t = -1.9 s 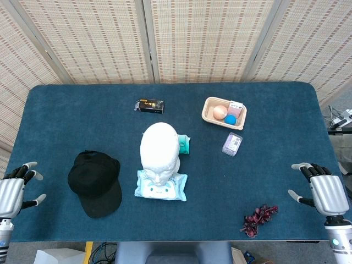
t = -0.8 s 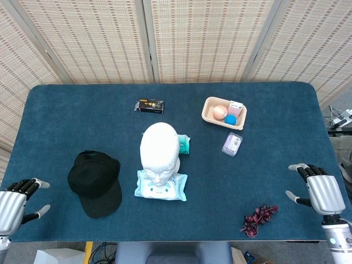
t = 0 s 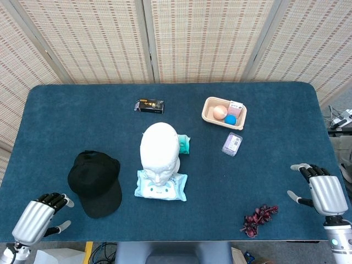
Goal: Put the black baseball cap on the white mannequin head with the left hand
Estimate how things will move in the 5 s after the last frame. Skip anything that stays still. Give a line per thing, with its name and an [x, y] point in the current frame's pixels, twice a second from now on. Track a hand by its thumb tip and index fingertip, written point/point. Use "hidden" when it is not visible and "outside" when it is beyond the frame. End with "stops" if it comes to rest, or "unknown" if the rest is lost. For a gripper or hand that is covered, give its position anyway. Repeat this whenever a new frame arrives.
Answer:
black baseball cap: [95, 183] [95, 183] [95, 183] [95, 183] [95, 183] [95, 183] [94, 183] [89, 178] [85, 175] stops
left robot hand: [70, 222]/[73, 205] [82, 226]/[86, 210] [87, 228]/[94, 211] [92, 221]/[100, 210] [95, 214]/[106, 207] [96, 209]/[108, 202] [93, 204]/[105, 197] [85, 199]/[96, 191] [79, 196]/[90, 187] [86, 209]/[91, 193] [95, 213]/[95, 200]
right robot hand: [288, 191]/[291, 167] [291, 191]/[295, 166] [293, 190]/[298, 166] [294, 190]/[299, 166] stops

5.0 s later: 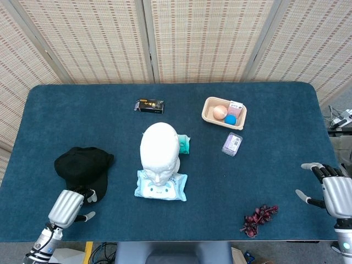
black baseball cap: [84, 174] [84, 174] [84, 174] [84, 174] [84, 174] [85, 174] [83, 170] [83, 167] [82, 165] [82, 162] [81, 158]
left robot hand: [95, 213]/[95, 200] [96, 211]/[97, 199] [96, 209]/[96, 199] [94, 208]/[94, 199] [91, 207]/[91, 198] [89, 206]/[89, 196] [86, 202]/[85, 191] [85, 199]/[85, 186] [84, 196]/[82, 185] [82, 194]/[79, 183] [78, 190]/[75, 180]

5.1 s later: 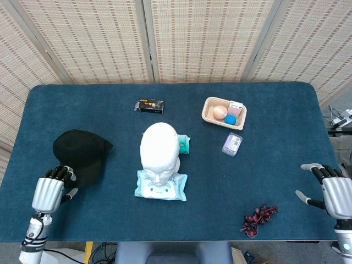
black baseball cap: [81, 157] [81, 152] [80, 151] [79, 150] [78, 149] [77, 149] [77, 147] [84, 146] [84, 140] [80, 130] [83, 123]
left robot hand: [77, 189]/[74, 179] [74, 183]/[73, 179] [73, 181]/[71, 178] [70, 179]/[68, 176] [65, 177]/[64, 174] [62, 174]/[61, 171] [61, 170]/[60, 167] [57, 166]/[57, 162] [54, 160]/[54, 156] [49, 153]/[48, 148] [49, 147]/[49, 142]

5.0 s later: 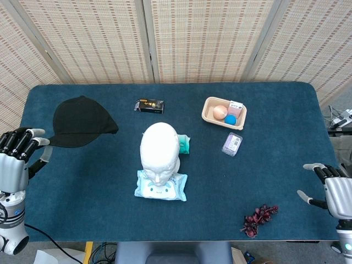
black baseball cap: [83, 123] [90, 118] [102, 116] [119, 111] [125, 103] [139, 110] [148, 111] [147, 111] [150, 120] [151, 130] [156, 140]
left robot hand: [49, 147]/[49, 142] [56, 143]/[54, 139] [67, 142]/[66, 138] [85, 135]/[85, 131] [95, 128]/[95, 124] [109, 135]/[109, 131] [122, 136]/[122, 132] [119, 137]/[119, 133] [124, 150]/[125, 146] [129, 162]/[129, 158] [137, 174]/[138, 170]
right robot hand: [298, 191]/[304, 166] [299, 191]/[305, 166] [302, 190]/[309, 165] [306, 189]/[313, 164] [313, 188]/[322, 163] [326, 186]/[338, 162] [340, 186]/[351, 161] [341, 189]/[351, 163] [349, 193]/[351, 167] outside outside

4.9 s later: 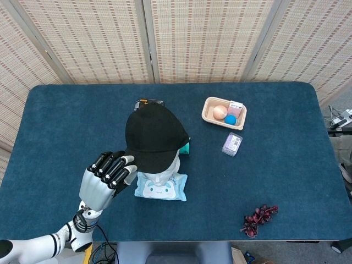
black baseball cap: [155, 138] [157, 146] [159, 152] [159, 154] [159, 156] stops
left robot hand: [136, 172]/[136, 168] [142, 182]/[143, 178] [147, 190]/[149, 186] [149, 192]/[150, 189] [147, 195]/[149, 191] [145, 196]/[152, 188] [143, 198]/[154, 184] [129, 197]/[139, 182] [108, 188]/[116, 169] [86, 178]/[90, 158] [64, 174]/[65, 153]
right robot hand: outside outside outside outside outside outside outside outside [349, 191]/[351, 167] [342, 193]/[351, 167] [329, 194]/[339, 168]

